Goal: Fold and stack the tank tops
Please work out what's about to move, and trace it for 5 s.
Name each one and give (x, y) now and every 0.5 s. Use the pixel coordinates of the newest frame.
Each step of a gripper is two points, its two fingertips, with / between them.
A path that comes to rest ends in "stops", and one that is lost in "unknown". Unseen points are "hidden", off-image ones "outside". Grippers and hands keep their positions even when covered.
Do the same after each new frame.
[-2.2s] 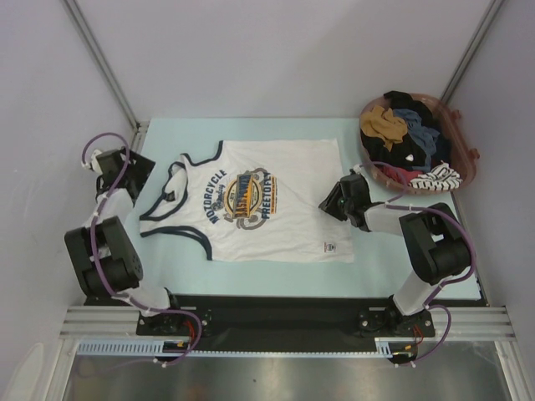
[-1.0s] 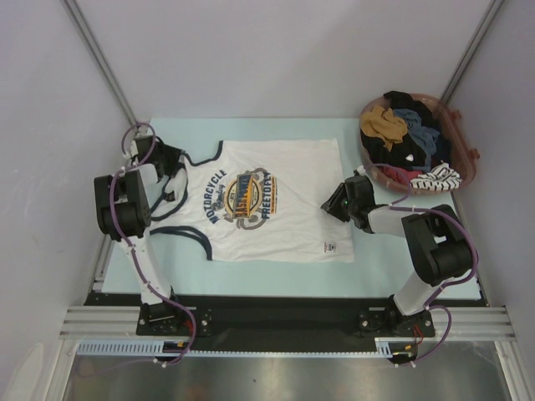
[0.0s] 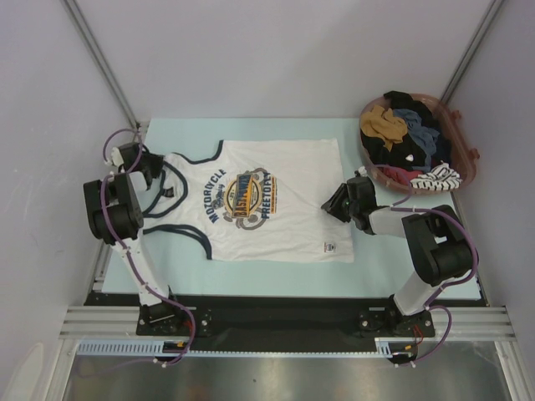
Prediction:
robot's left gripper: (161, 164)/(163, 157) (151, 165)/(156, 144) (152, 191)/(162, 168) (176, 230)/(190, 213) (206, 255)/(219, 241) (201, 259)/(212, 246) (206, 261)/(213, 253) (210, 257)/(210, 257) (209, 258)/(209, 258) (206, 249)/(206, 249) (206, 229)/(206, 229)
robot's right gripper: (323, 206)/(329, 210) (322, 208)/(329, 212) (336, 213)/(355, 222) (352, 258)/(361, 265) (348, 256)/(359, 265) (349, 254)/(359, 262) (350, 252)/(360, 260) (350, 252)/(359, 260) (353, 256)/(353, 256) (353, 243)/(353, 243) (356, 222)/(356, 222)

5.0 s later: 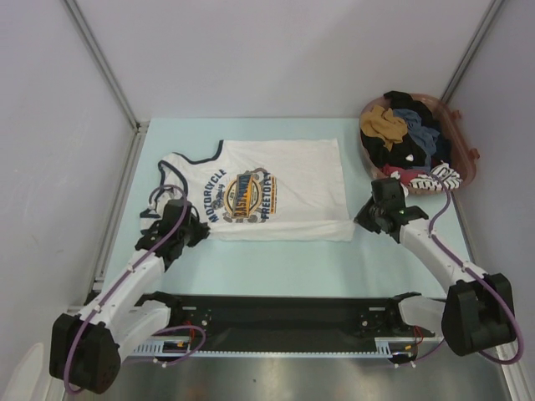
robot's left gripper: (207, 228)/(207, 228) (202, 210)/(202, 210) (207, 198)/(207, 198) (210, 192)/(210, 192) (203, 194)/(216, 181) (203, 216)/(218, 205) (209, 238)/(222, 227) (208, 231)/(220, 219) (203, 224)/(211, 216) (203, 222)/(203, 222) (197, 251)/(205, 241)
robot's right gripper: (356, 220)/(356, 220) (350, 200)/(350, 200) (349, 183)/(349, 183) (348, 179)/(348, 179) (340, 173)/(351, 181) (339, 202)/(352, 210) (337, 213)/(350, 224) (342, 213)/(342, 213) (342, 214)/(342, 214) (345, 219)/(345, 219) (355, 243)/(355, 243)

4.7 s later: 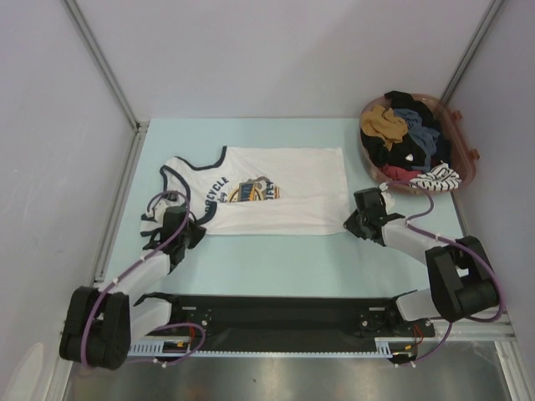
white tank top with navy trim: (252, 195) (258, 205) (260, 208) (260, 208) (260, 208) (260, 208) (258, 207) stops
robot's left gripper: (203, 229)/(203, 229) (195, 252)/(206, 238) (188, 221)/(208, 205) (210, 159)/(228, 151) (226, 161)/(242, 157) (232, 158)/(235, 157) (225, 159)/(225, 159) (224, 159)/(224, 159) (224, 159)/(224, 159) (224, 159)/(224, 159) (224, 151)/(224, 151)
robot's right gripper: (348, 225)/(348, 225) (356, 244)/(362, 250) (358, 217)/(369, 223) (338, 168)/(347, 169) (336, 158)/(344, 157) (339, 158)/(347, 158) (334, 154)/(341, 154) (336, 155)/(344, 155) (335, 155)/(342, 155) (339, 154)/(339, 154) (340, 149)/(340, 149)

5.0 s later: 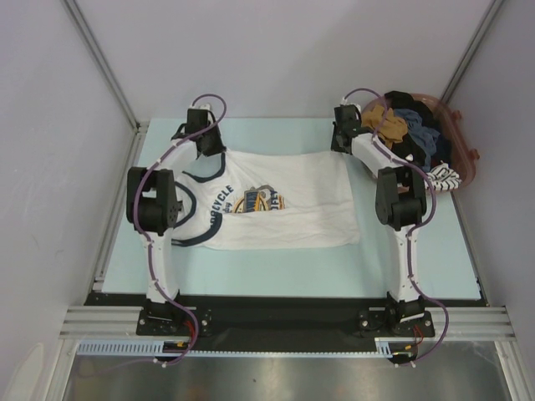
white tank top with navy trim: (256, 204) (256, 205) (256, 208) (254, 213) (253, 217) stops
robot's left gripper: (225, 150)/(225, 150) (223, 157)/(223, 157) (220, 168)/(220, 168) (217, 182)/(217, 182) (216, 199)/(216, 199) (213, 212)/(213, 212) (206, 230)/(217, 227) (200, 233)/(215, 226) (222, 225)/(230, 222) (220, 238)/(225, 236) (207, 238)/(225, 229)
robot's right gripper: (340, 148)/(340, 148) (345, 154)/(345, 154) (349, 163)/(349, 163) (351, 178)/(351, 178) (356, 193)/(356, 193) (359, 201)/(359, 201) (355, 217)/(364, 221) (355, 219)/(363, 222) (353, 225)/(353, 225) (357, 229)/(357, 229) (346, 203)/(354, 206)

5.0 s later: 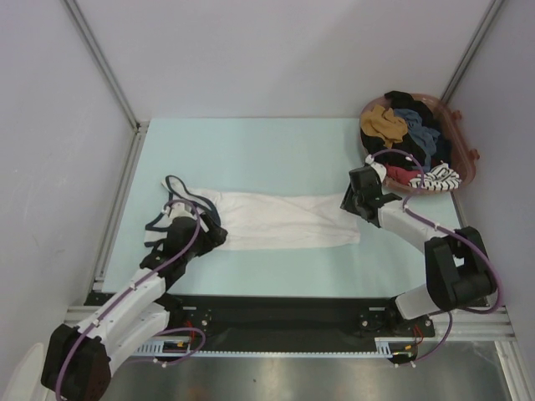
white tank top with navy trim: (252, 220) (252, 220) (253, 220) (256, 216) (258, 213) (259, 212) (260, 211) (260, 211) (260, 211) (260, 213) (261, 216)
robot's left gripper: (206, 241)/(225, 231) (190, 244)/(205, 231) (187, 249)/(200, 234) (189, 234)/(199, 218) (194, 181)/(200, 168) (243, 146)/(253, 138) (248, 147)/(265, 135) (207, 145)/(230, 135) (210, 202)/(235, 195) (210, 232)/(234, 227) (215, 248)/(238, 243)
robot's right gripper: (346, 203)/(355, 206) (349, 211)/(357, 215) (354, 214)/(354, 214) (357, 221)/(357, 221) (337, 237)/(337, 237) (273, 274)/(273, 274) (259, 276)/(270, 275) (281, 262)/(299, 262) (261, 268)/(277, 265) (273, 289)/(273, 289) (277, 297)/(292, 296)

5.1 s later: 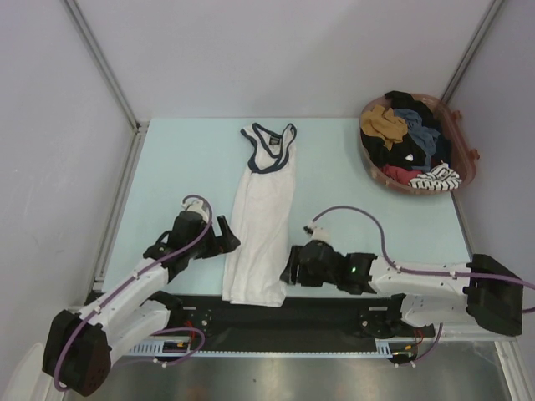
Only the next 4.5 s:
white tank top with navy trim: (261, 216) (261, 216) (261, 216) (261, 216) (260, 215) (260, 213) (262, 207) (266, 198) stops
robot's left gripper: (215, 248)/(238, 242) (225, 210)/(247, 203) (238, 180)/(249, 177) (248, 171)/(261, 168) (253, 172)/(253, 172) (238, 168)/(251, 165) (235, 170)/(250, 166) (249, 162)/(251, 162) (236, 163)/(258, 157) (221, 198)/(245, 192)
robot's right gripper: (281, 278)/(296, 279) (300, 213)/(310, 217) (289, 184)/(298, 189) (291, 181)/(300, 186) (290, 180)/(299, 184) (287, 175)/(297, 180) (286, 169)/(289, 171) (288, 156)/(288, 156) (291, 149)/(300, 156) (299, 197)/(310, 202)

